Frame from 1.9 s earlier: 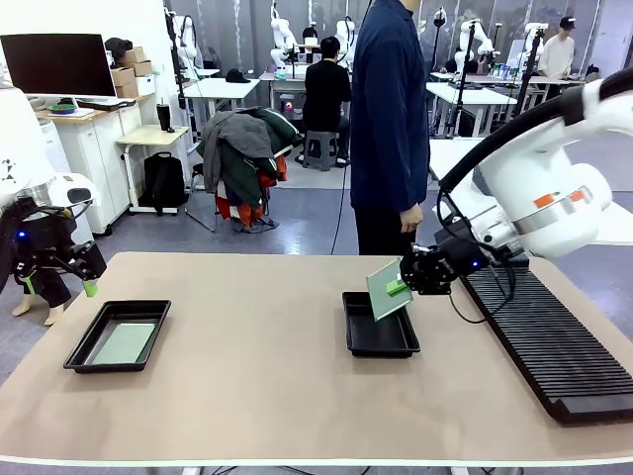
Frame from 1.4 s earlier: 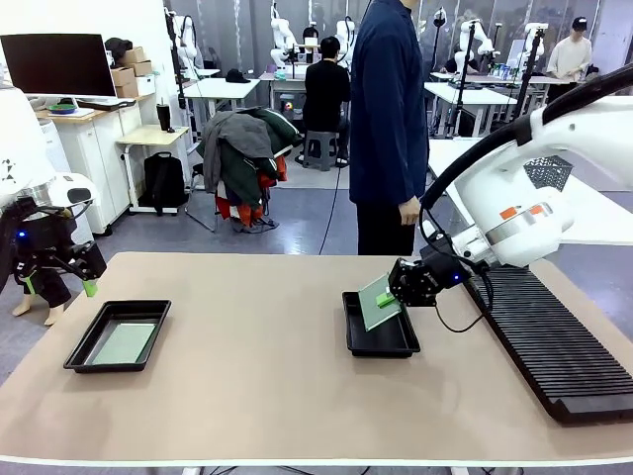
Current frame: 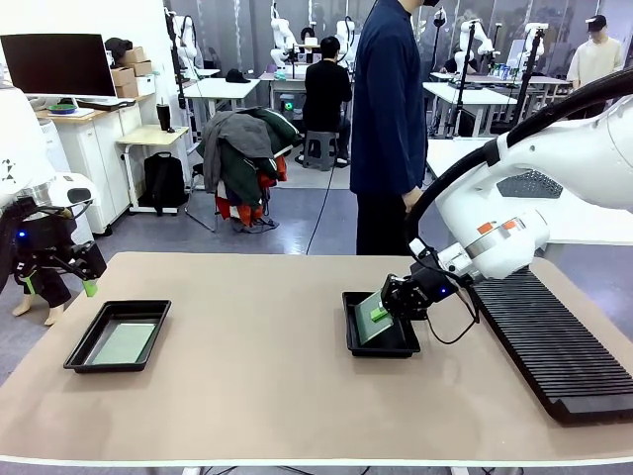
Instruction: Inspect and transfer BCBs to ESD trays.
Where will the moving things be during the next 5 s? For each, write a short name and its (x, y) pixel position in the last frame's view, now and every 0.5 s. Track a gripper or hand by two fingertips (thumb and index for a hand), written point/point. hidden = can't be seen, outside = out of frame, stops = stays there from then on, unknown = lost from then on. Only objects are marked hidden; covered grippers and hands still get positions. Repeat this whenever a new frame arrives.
green circuit board: (374, 318) (375, 319) (377, 320) (378, 322) (378, 326) (378, 332) stops
robot's right gripper: (373, 319)/(373, 318) (373, 319)/(373, 318) (378, 320)/(374, 318) (383, 323)/(375, 318) (393, 320)/(378, 313) (413, 313)/(384, 305) (434, 306)/(393, 299) (439, 303)/(395, 298) stops

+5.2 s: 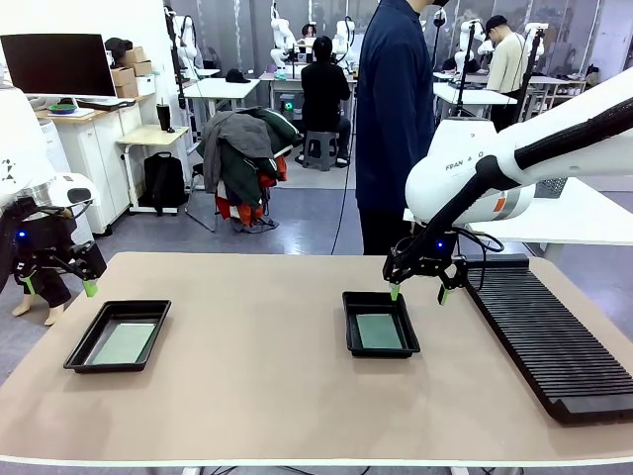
standing person's hand: outside outside (431, 230)/(423, 237) (431, 229)/(422, 236) (431, 227)/(422, 234) (431, 221)/(422, 228) (429, 216)/(421, 223) (429, 211)/(421, 218) (426, 208)/(418, 215) stops
robot's left gripper: (91, 294)/(42, 291) (113, 280)/(62, 276) (206, 282)/(153, 279) (287, 283)/(236, 283) (338, 298)/(291, 300) (367, 312)/(323, 312) (380, 317)/(338, 315) (376, 321)/(335, 319) (370, 317)/(332, 316) (364, 322)/(334, 321) (358, 323)/(338, 322)
robot's right gripper: (439, 303)/(395, 298) (456, 297)/(414, 284) (494, 303)/(455, 285) (501, 305)/(463, 288) stops

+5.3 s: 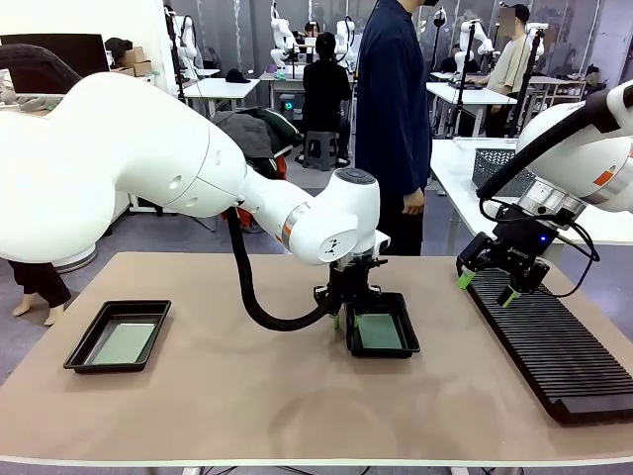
green circuit board: (378, 332) (378, 332) (377, 332) (378, 329) (379, 326) (371, 323) (344, 317) (289, 312) (250, 317) (229, 327) (209, 336)
black plastic tray: (381, 324) (380, 324) (379, 324) (380, 322) (381, 319) (370, 316) (340, 310) (286, 305) (248, 310) (228, 319) (209, 329)
robot's left gripper: (355, 322)/(341, 322) (351, 322)/(346, 322) (350, 322)/(348, 322) (350, 322)/(349, 322) (354, 317)/(352, 317) (342, 312)/(341, 313) (321, 311)/(319, 311) (267, 300)/(265, 300) (220, 309)/(219, 310) (197, 323)/(195, 323) (187, 327)/(186, 328)

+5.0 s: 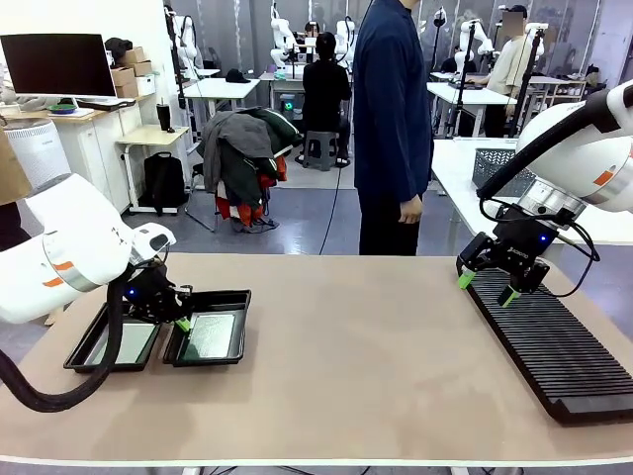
standing person's hand: (420, 216)/(412, 223) (421, 220)/(414, 227) (422, 224)/(414, 231) (421, 228)/(413, 235) (423, 228)/(415, 235) (426, 229)/(418, 236) (428, 228)/(420, 235) (427, 224)/(419, 231) (424, 218)/(415, 224) (419, 211)/(411, 218) (421, 209)/(413, 216)
robot's left gripper: (187, 327)/(186, 328) (188, 332)/(187, 332) (190, 335)/(188, 335) (191, 334)/(187, 335) (196, 331)/(186, 333) (199, 327)/(177, 329) (200, 312)/(157, 311) (191, 304)/(144, 301) stops

